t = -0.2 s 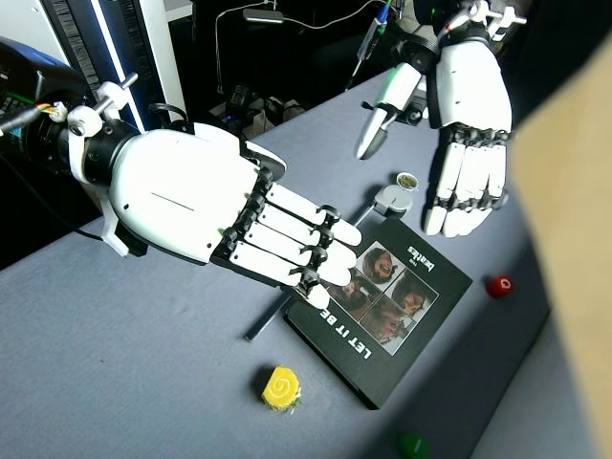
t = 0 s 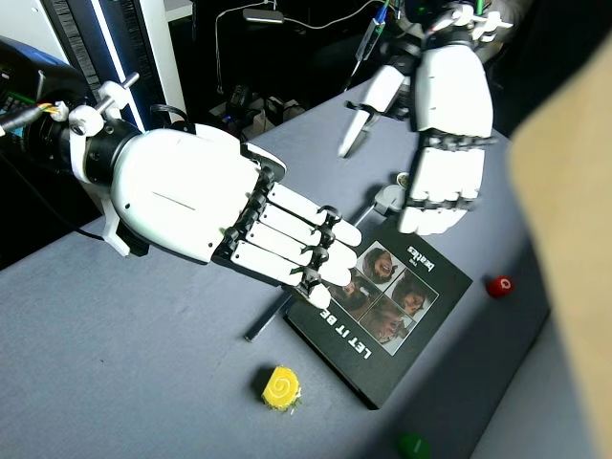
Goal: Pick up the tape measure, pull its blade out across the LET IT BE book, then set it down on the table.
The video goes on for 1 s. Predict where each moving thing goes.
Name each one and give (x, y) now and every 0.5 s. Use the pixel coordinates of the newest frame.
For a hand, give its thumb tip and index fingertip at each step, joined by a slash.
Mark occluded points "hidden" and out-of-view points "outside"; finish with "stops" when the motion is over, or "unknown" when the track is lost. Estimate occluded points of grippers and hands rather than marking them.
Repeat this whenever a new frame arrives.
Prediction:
right white robot hand: (342, 156)/(404, 231) (310, 148)/(364, 229) (325, 155)/(368, 228)

